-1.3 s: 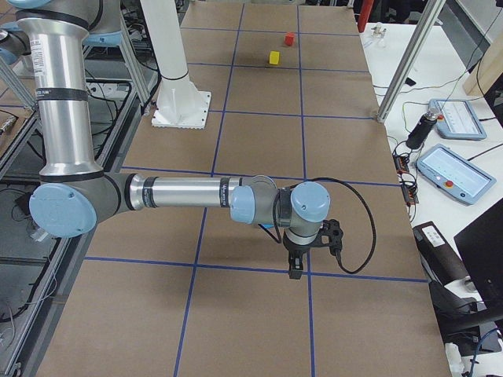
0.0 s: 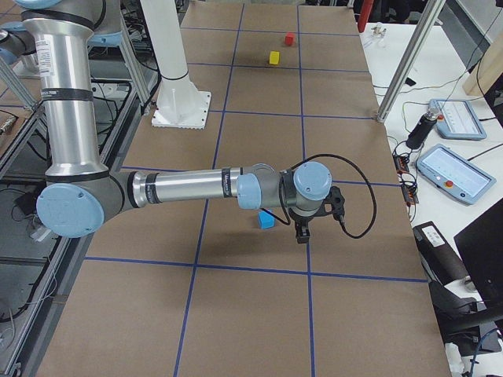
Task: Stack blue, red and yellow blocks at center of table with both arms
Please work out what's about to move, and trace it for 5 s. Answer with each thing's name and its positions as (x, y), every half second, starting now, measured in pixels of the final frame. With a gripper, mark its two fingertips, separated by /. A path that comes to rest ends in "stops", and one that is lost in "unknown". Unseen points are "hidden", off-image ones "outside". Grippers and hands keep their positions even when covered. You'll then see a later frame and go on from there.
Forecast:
blue block: (266, 219) (266, 219) (266, 219) (266, 219) (266, 219) (266, 219) (267, 218) (268, 214) (274, 184) (282, 144) (289, 107)
robot's right gripper: (296, 210)/(300, 237) (293, 197)/(297, 222) (288, 200)/(294, 223) (276, 198)/(280, 219) (266, 201)/(271, 221) (262, 208)/(267, 228) (259, 211)/(265, 230) (262, 213)/(266, 224) (279, 187)/(283, 198) (292, 133)/(295, 142) (285, 106)/(286, 113)

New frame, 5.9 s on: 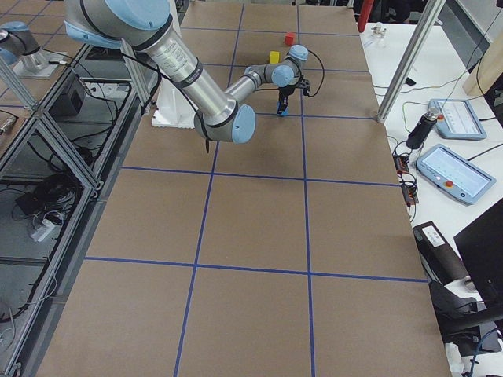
red block: (289, 38) (289, 38) (289, 38) (289, 38) (289, 38) (289, 38) (289, 38) (289, 39) (288, 48) (287, 58) (285, 68)
robot's left gripper: outside/(292, 6) outside/(292, 6) (299, 1)/(294, 8) (297, 16)/(296, 22) (294, 27)/(292, 34) (291, 32)/(289, 40) (291, 34)/(288, 41) (291, 37)/(289, 42) (297, 33)/(296, 38) (294, 38)/(294, 44) (285, 69)/(286, 75)
robot's right gripper: (279, 107)/(279, 114) (279, 105)/(279, 114) (283, 101)/(283, 113) (300, 107)/(300, 119) (307, 121)/(310, 135) (310, 126)/(313, 140) (312, 128)/(315, 142) (315, 133)/(318, 148) (322, 152)/(327, 168) (321, 177)/(327, 195) (320, 195)/(327, 215)

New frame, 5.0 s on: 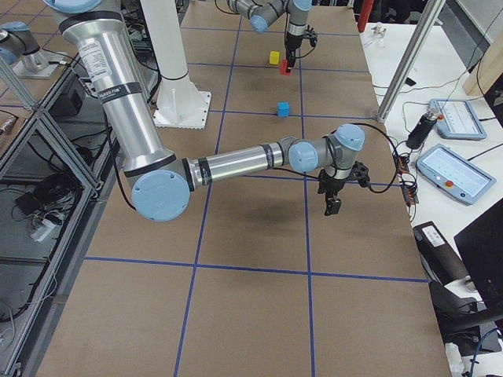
red block: (285, 68) (284, 78) (283, 89) (282, 99) stops
robot's left gripper: (285, 68)/(286, 73) (282, 90)/(283, 96) (282, 95)/(283, 101) (281, 98)/(282, 105) (281, 99)/(282, 105) (282, 99)/(283, 105) (282, 98)/(283, 105) (283, 98)/(284, 105) (283, 98)/(284, 105) (283, 96)/(285, 106) (289, 84)/(291, 93)
robot's right gripper: (320, 194)/(327, 214) (321, 205)/(329, 226) stops

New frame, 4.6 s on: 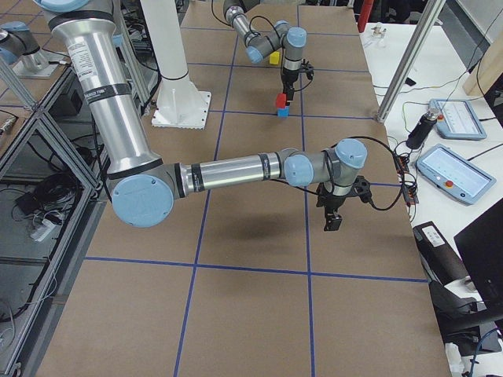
yellow block: (274, 57) (274, 57) (274, 57) (274, 57) (274, 57) (274, 57) (274, 57) (276, 57) (277, 56) (280, 60) (286, 72)
robot's left gripper: (283, 95)/(286, 106) (289, 80)/(291, 89) (279, 49)/(277, 58) (275, 44)/(272, 53) (276, 48)/(273, 57) (276, 50)/(274, 59) (277, 52)/(275, 61) (277, 56)/(275, 62) (276, 54)/(275, 60) (285, 56)/(284, 62) (294, 68)/(294, 75)

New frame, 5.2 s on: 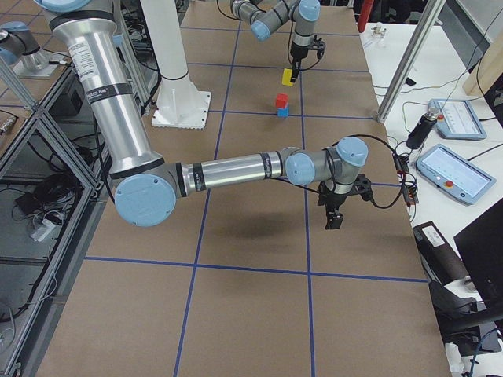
yellow block: (288, 77) (286, 85) (284, 90) stops
robot's left gripper: (292, 75)/(291, 83) (287, 88)/(286, 95) (287, 89)/(286, 96) (287, 89)/(286, 96) (286, 89)/(285, 97) (286, 90)/(285, 97) (287, 88)/(286, 98) (288, 82)/(287, 93) (293, 46)/(290, 56) (296, 10)/(291, 18) outside
robot's right gripper: (320, 206)/(328, 228) (320, 207)/(327, 229) (320, 207)/(328, 229) (320, 207)/(328, 229) (320, 208)/(328, 229) (320, 208)/(328, 229) (320, 207)/(328, 229) (320, 207)/(328, 229) (318, 211)/(326, 234) (307, 225)/(312, 249) (310, 231)/(314, 257)

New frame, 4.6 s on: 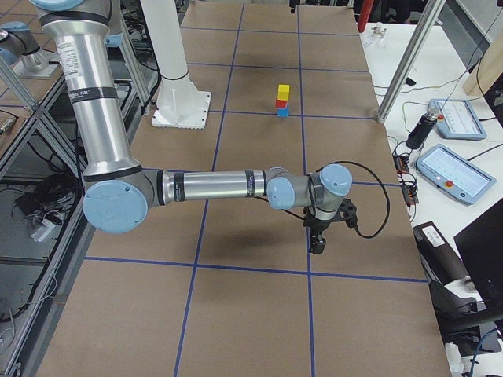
robot's left gripper: (296, 6)/(291, 14) outside outside outside outside/(291, 1) outside/(291, 1) outside/(291, 1) outside/(291, 1) outside/(291, 1) outside/(290, 2) outside/(286, 2)
robot's right gripper: (306, 227)/(312, 250) (310, 231)/(313, 258) (306, 236)/(306, 265) (300, 242)/(299, 271) (292, 245)/(291, 274) (291, 247)/(289, 277) (286, 247)/(284, 276) (279, 246)/(277, 275) stops

